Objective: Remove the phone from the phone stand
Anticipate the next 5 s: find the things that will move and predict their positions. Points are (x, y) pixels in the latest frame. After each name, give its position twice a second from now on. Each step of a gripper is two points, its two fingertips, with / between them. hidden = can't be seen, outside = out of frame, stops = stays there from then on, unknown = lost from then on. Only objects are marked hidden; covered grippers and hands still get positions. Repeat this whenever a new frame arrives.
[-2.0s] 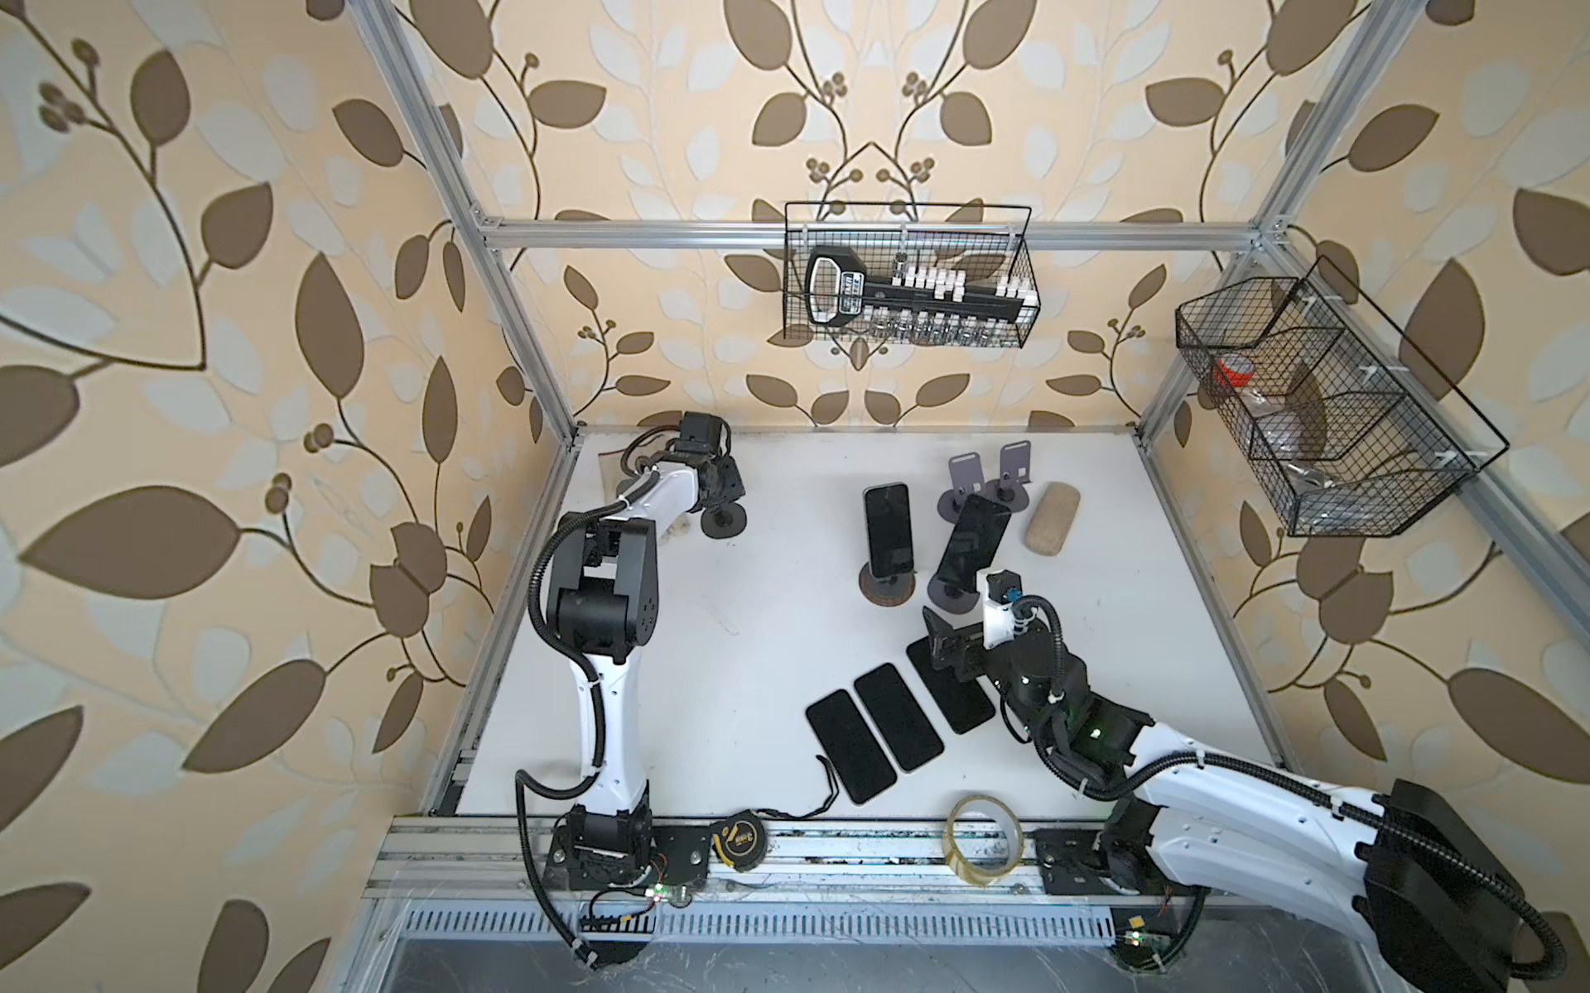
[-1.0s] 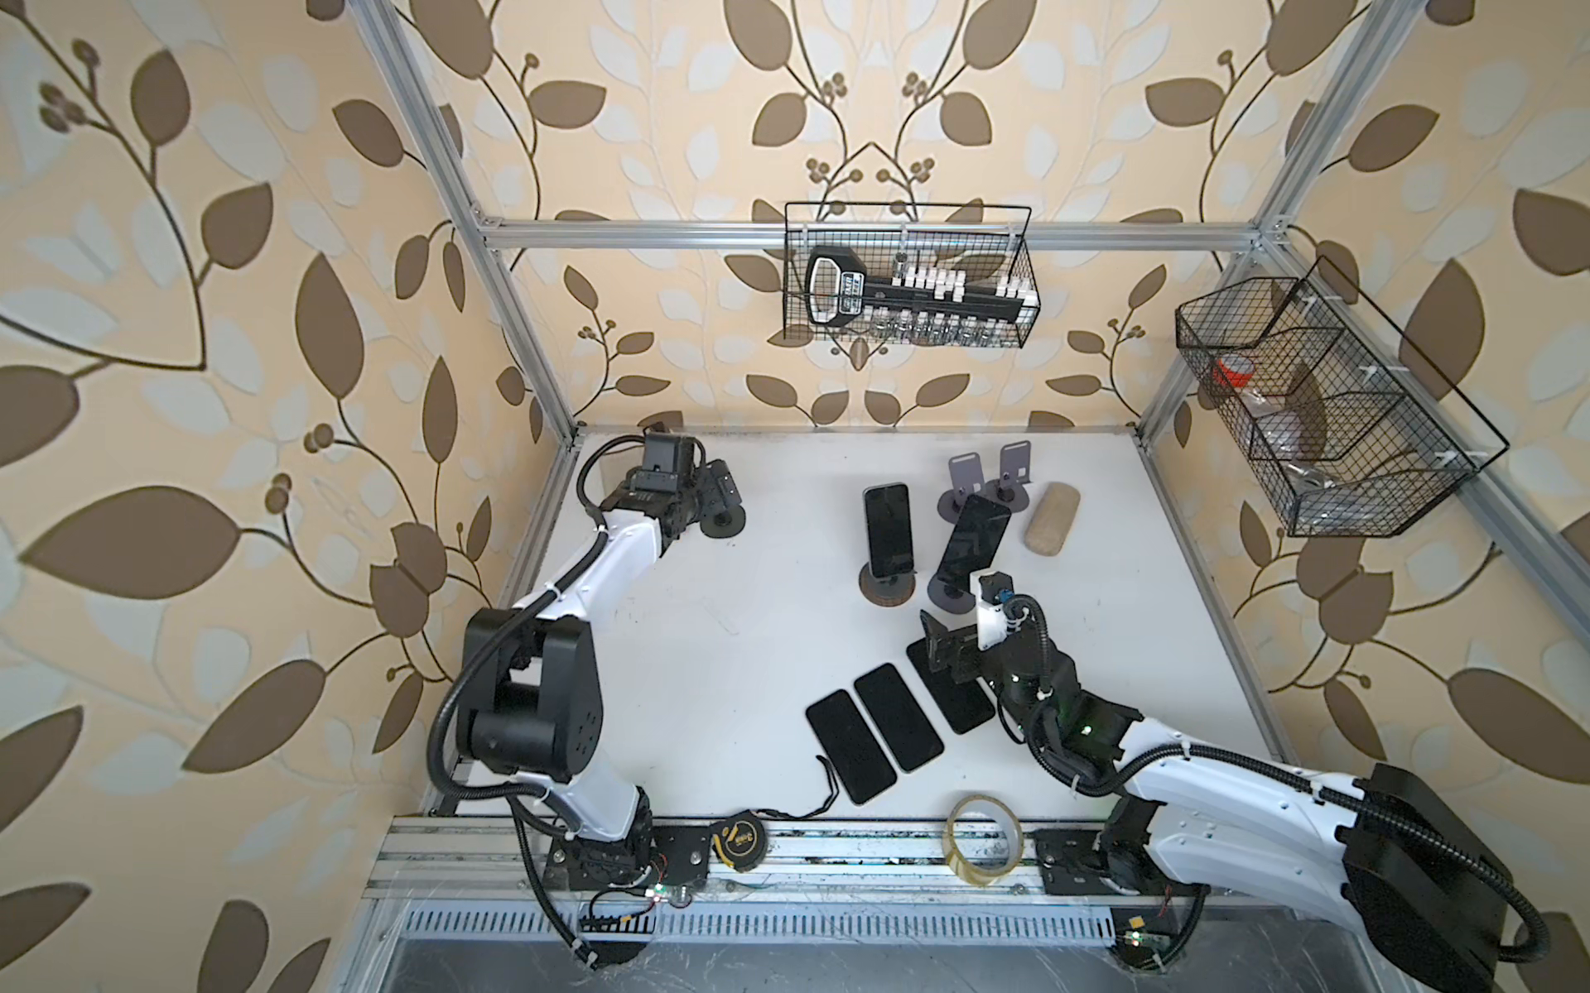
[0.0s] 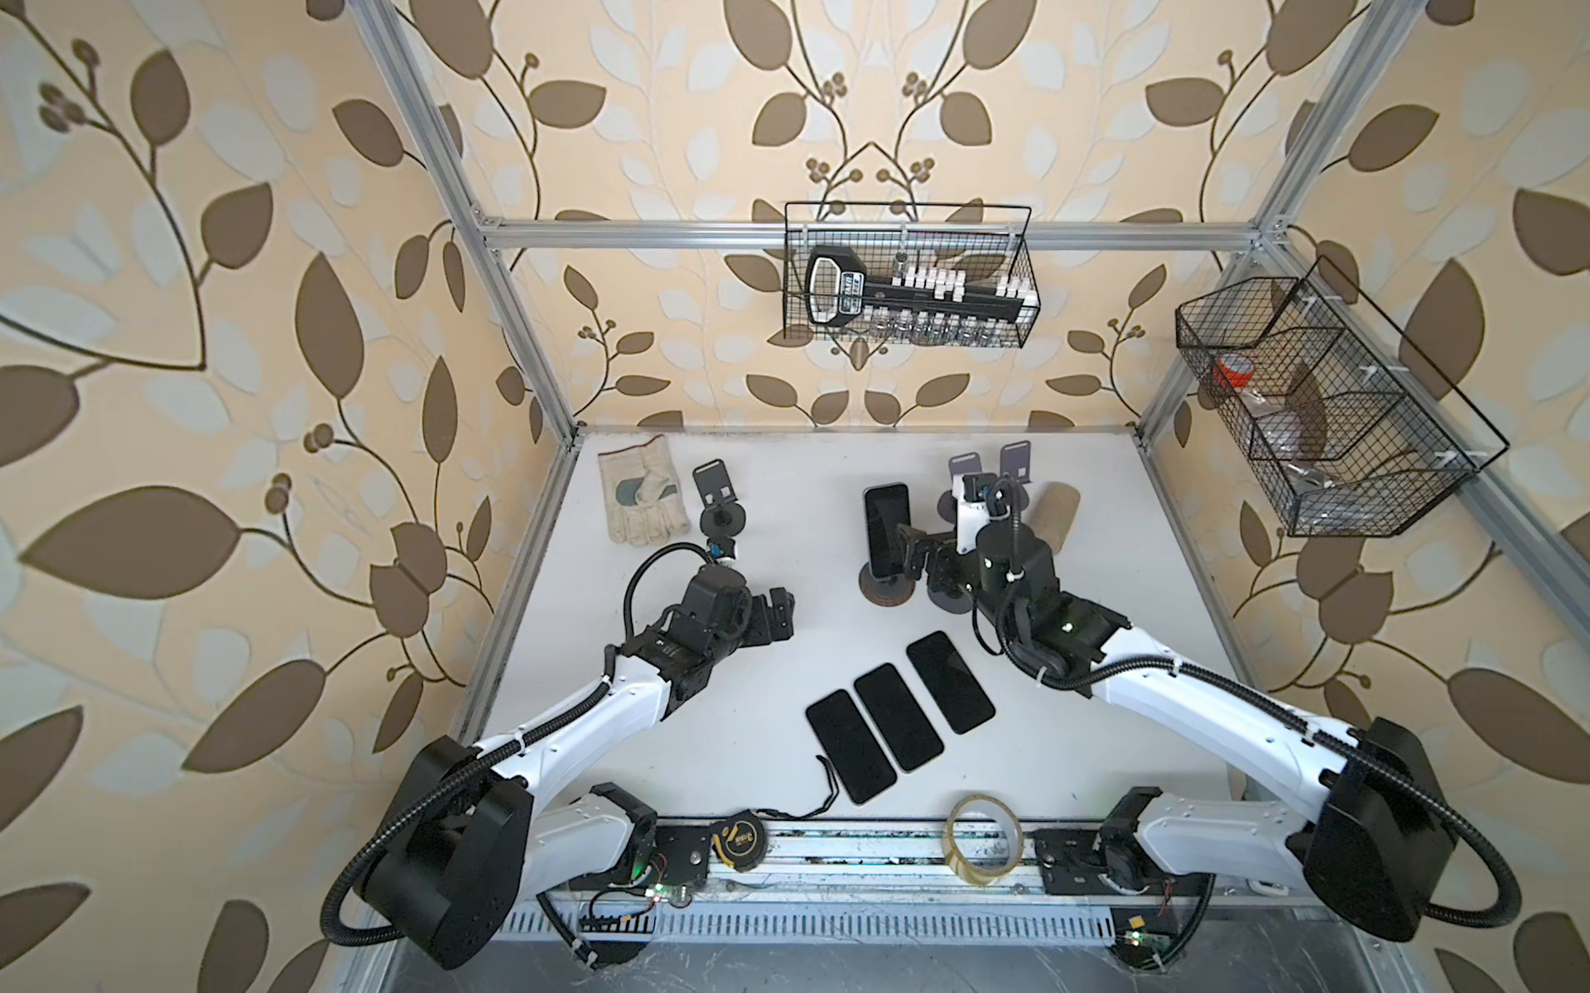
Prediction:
robot's right gripper: (899, 529)/(962, 520) (876, 520)/(933, 509) (868, 506)/(925, 496) (862, 509)/(920, 499) (852, 505)/(907, 499) (862, 506)/(916, 501) (864, 509)/(912, 504) (866, 510)/(909, 506) (866, 510)/(908, 506) (870, 505)/(913, 500) (853, 507)/(897, 500)

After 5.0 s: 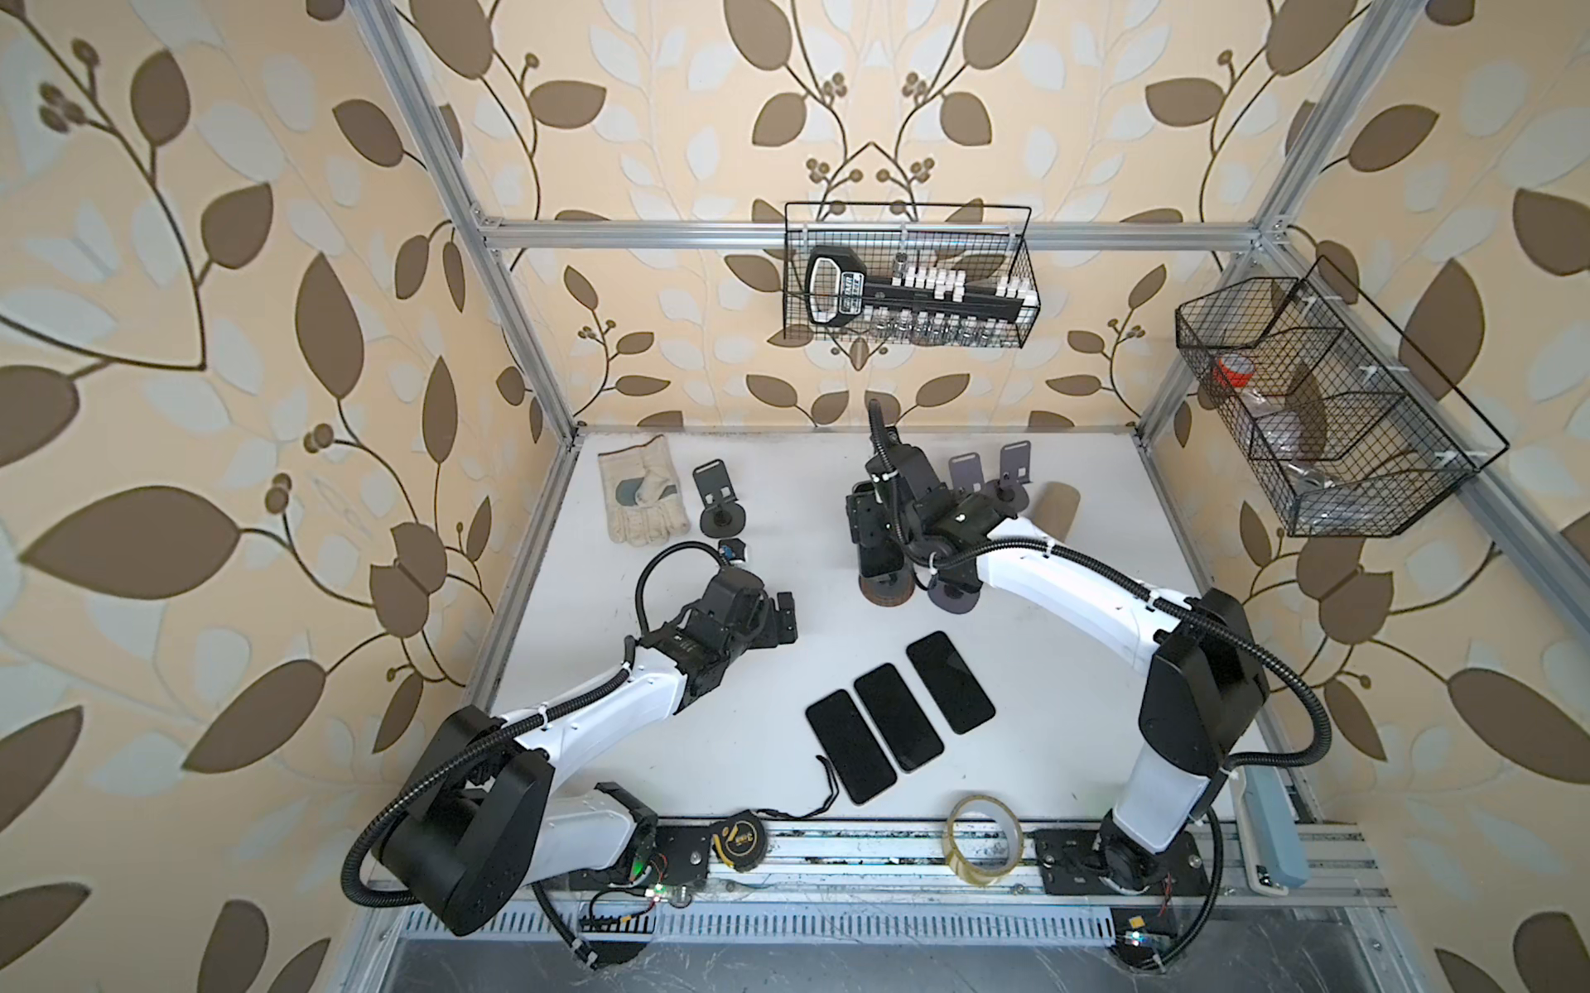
black phone: (877, 529) (826, 567) (799, 617) (799, 636) stops
robot's left gripper: (732, 608)/(791, 603) (657, 614)/(719, 586) (635, 635)/(695, 600) stops
robot's right gripper: (850, 509)/(894, 501) (793, 550)/(835, 535) (770, 599)/(811, 581) (769, 623)/(808, 604) (770, 636)/(809, 618) (771, 644)/(808, 625) (769, 642)/(807, 623) (766, 640)/(805, 621) (764, 638)/(806, 619) (764, 638)/(806, 618) (770, 627)/(815, 607)

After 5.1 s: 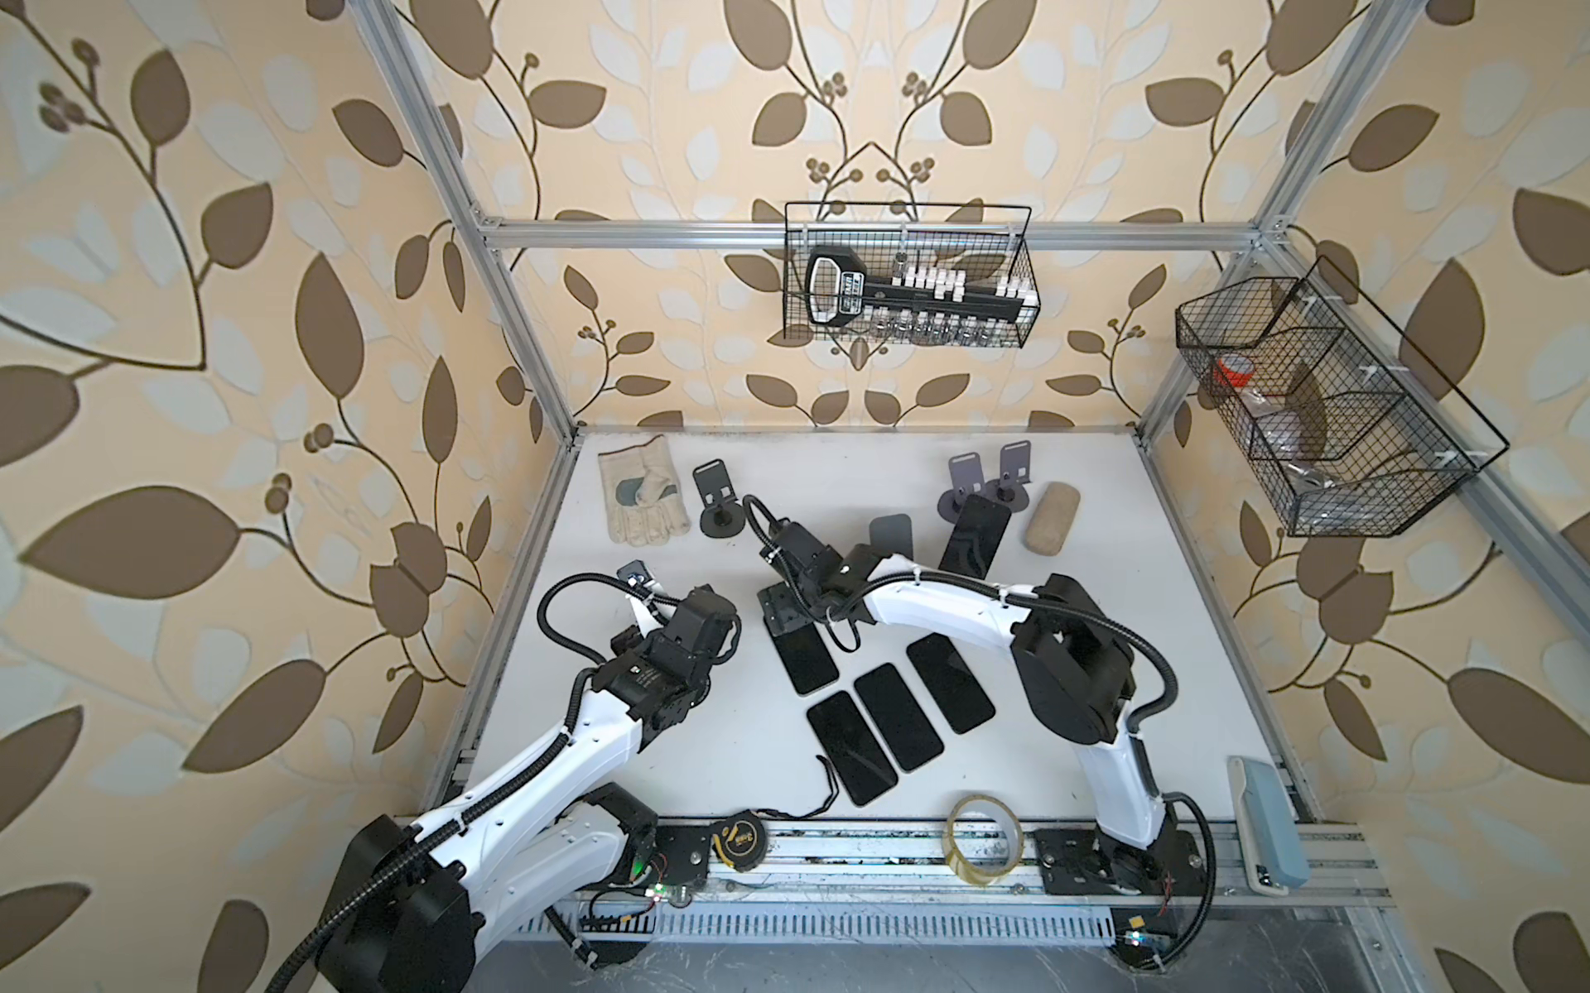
gray phone stand with brown-rimmed base: (887, 561) (887, 561) (887, 561) (887, 561) (884, 560) (882, 536) (891, 506) (904, 489) stops
robot's right gripper: (769, 610)/(814, 592) (811, 547)/(863, 535) (862, 532)/(922, 523) (863, 550)/(912, 542) (865, 548)/(905, 542) (861, 511)/(900, 506) (873, 489)/(911, 486) (887, 475)/(924, 473) (886, 475)/(929, 472) (880, 458)/(931, 454) (888, 453)/(950, 443)

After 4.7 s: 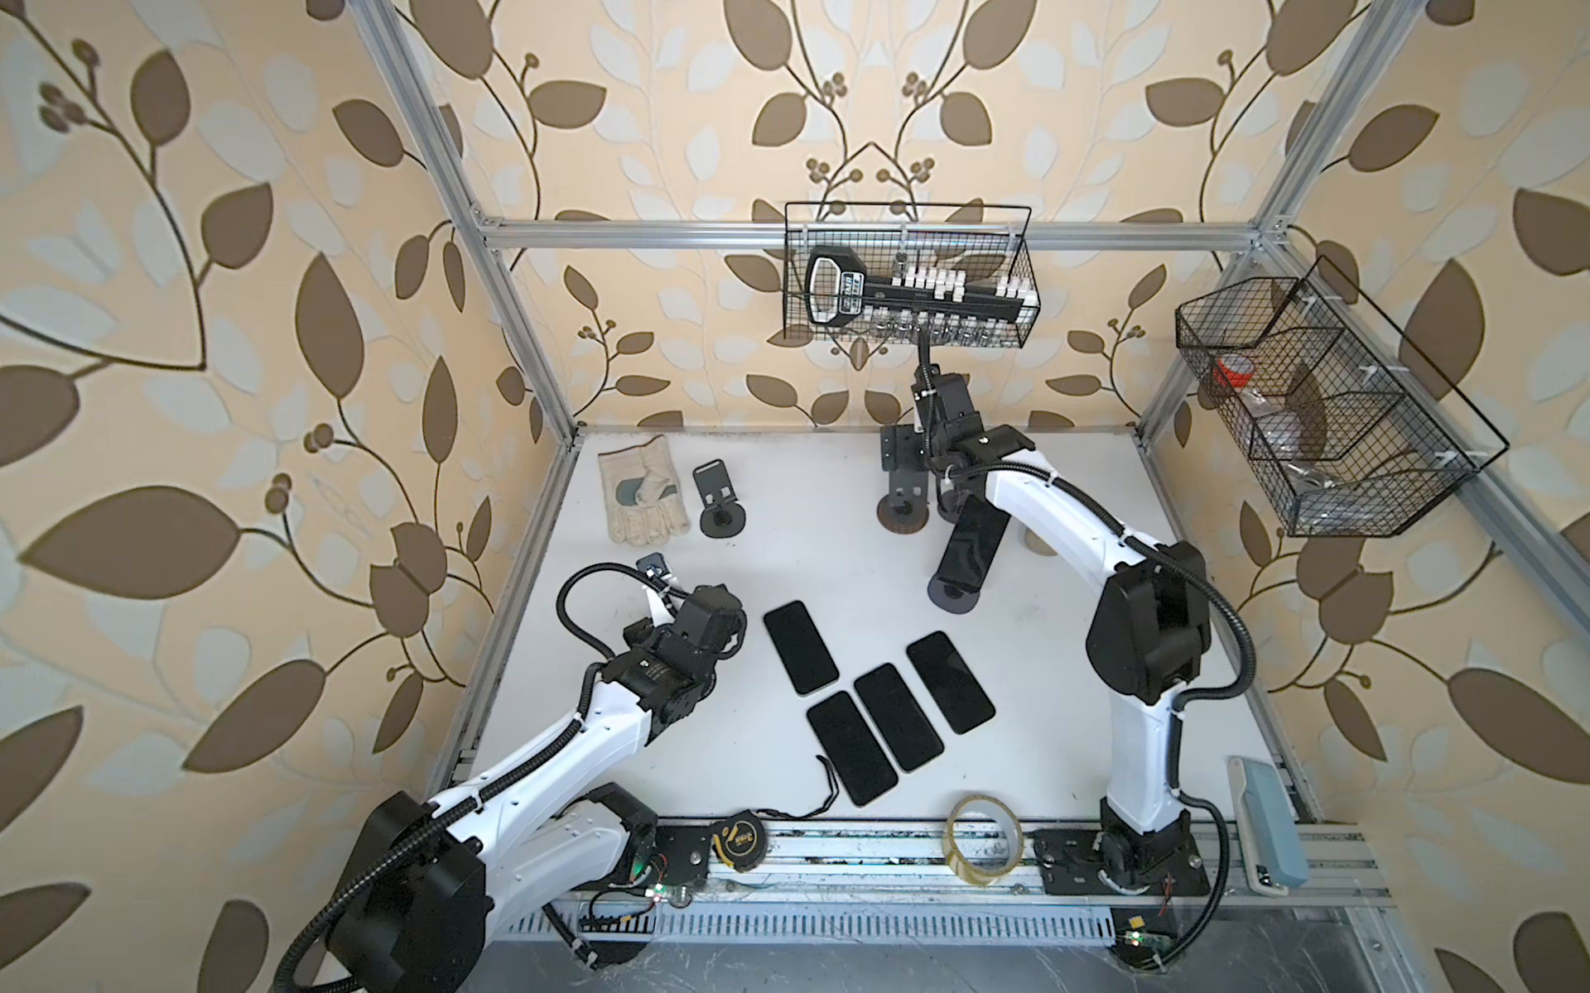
robot's right gripper: (885, 444)/(939, 440) (892, 460)/(956, 448) (909, 489)/(976, 478) (952, 492)/(1019, 507) (962, 496)/(1026, 517) (961, 495)/(1023, 516) (954, 504)/(1015, 524) (955, 507)/(1013, 525) stops

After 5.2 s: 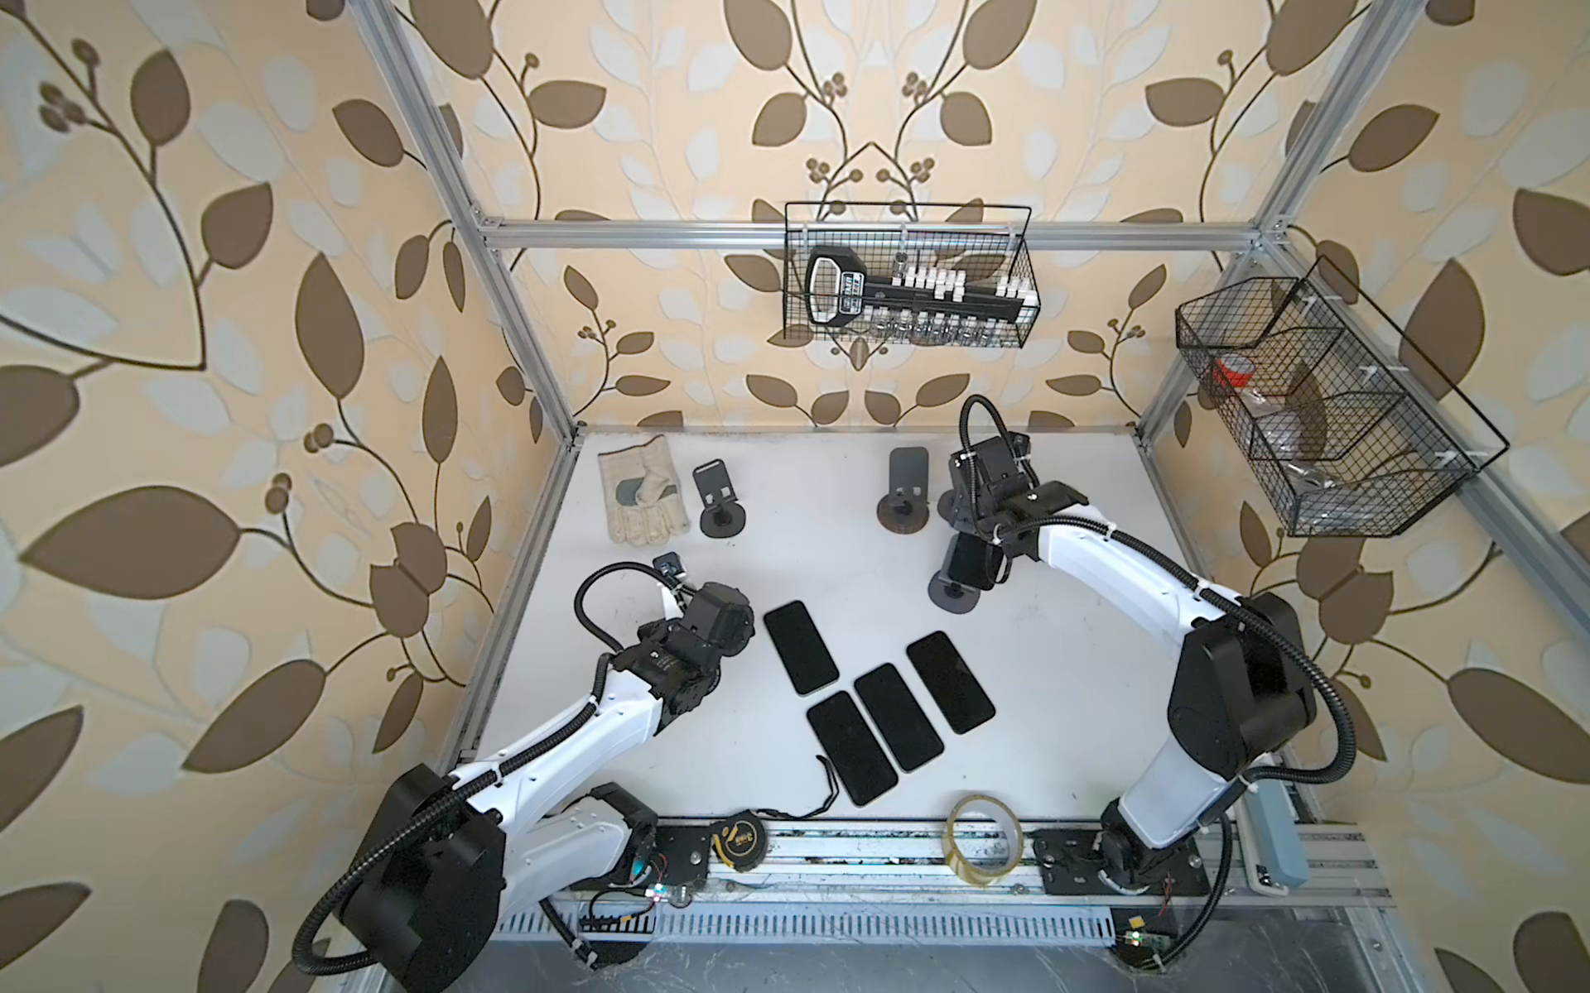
black phone: (981, 541) (961, 541) (906, 568) (874, 603) (856, 621) stops
robot's right gripper: (968, 506)/(1012, 519) (945, 508)/(992, 515) (876, 538)/(921, 533) (834, 582)/(875, 571) (822, 600)/(860, 585) stops

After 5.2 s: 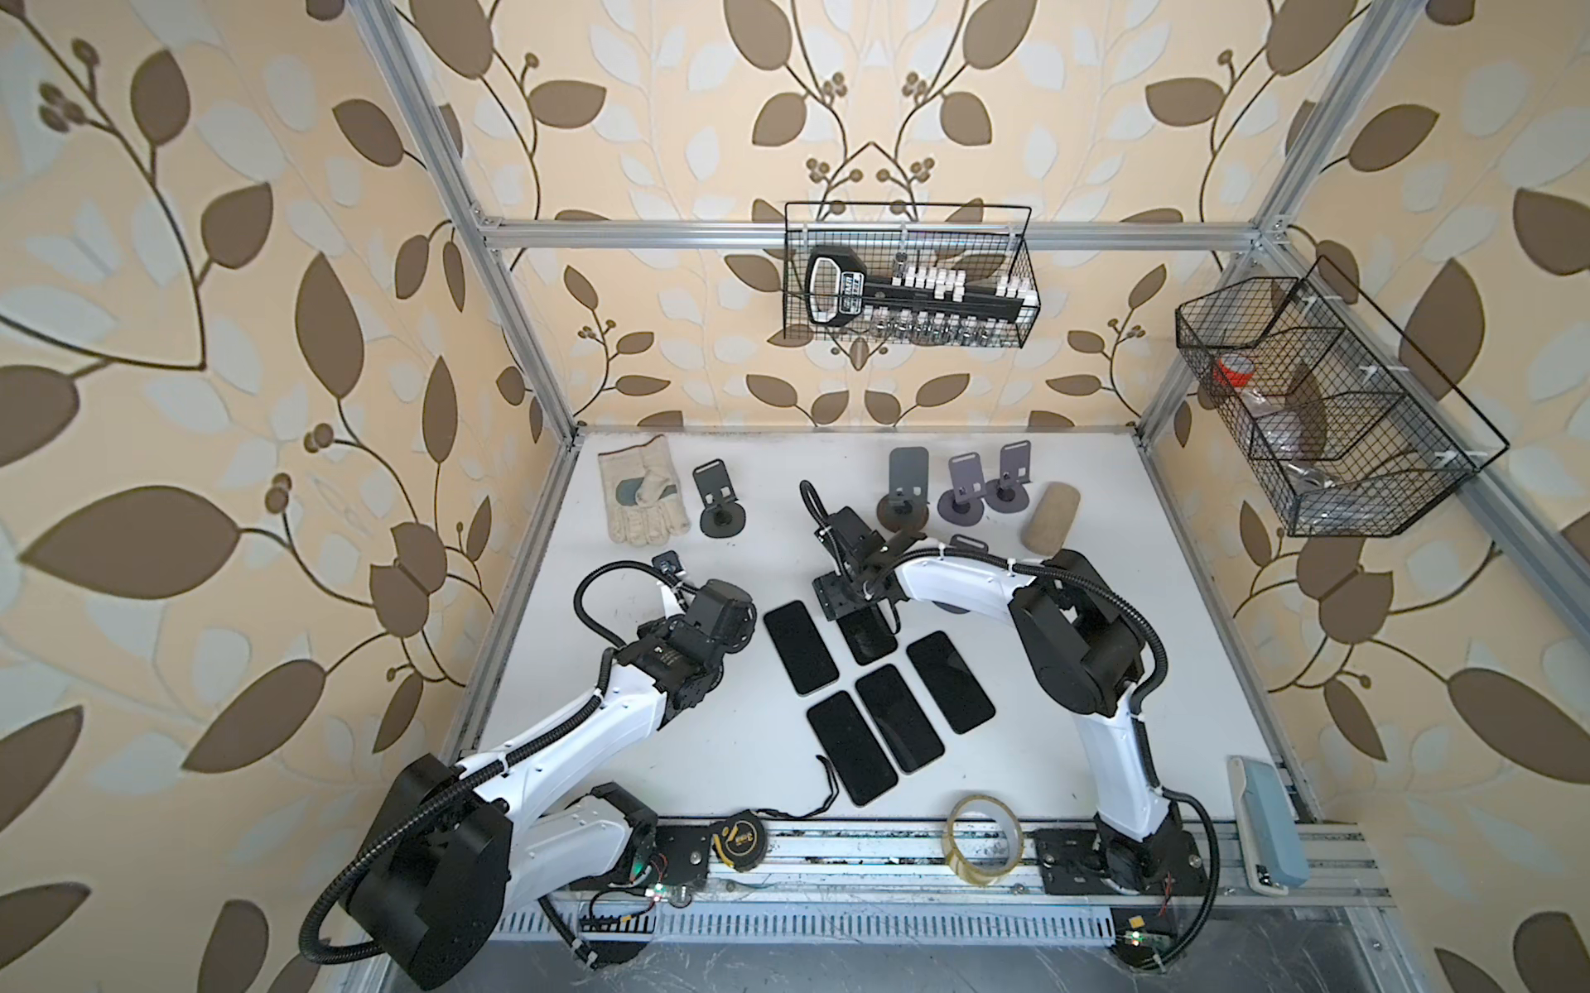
robot's left gripper: (666, 624)/(727, 598) (666, 624)/(727, 599) (667, 625)/(727, 600) (667, 625)/(727, 601) (675, 616)/(737, 595) (676, 604)/(741, 590) (669, 573)/(738, 572) (647, 569)/(714, 576) (643, 569)/(706, 574) (659, 588)/(717, 592) (659, 580)/(717, 583)
robot's right gripper: (824, 602)/(863, 587) (823, 602)/(861, 587) (818, 602)/(858, 586) (815, 603)/(858, 586) (819, 583)/(867, 567) (889, 536)/(954, 527) (990, 563)/(1058, 561) (1054, 572)/(1127, 585) stops

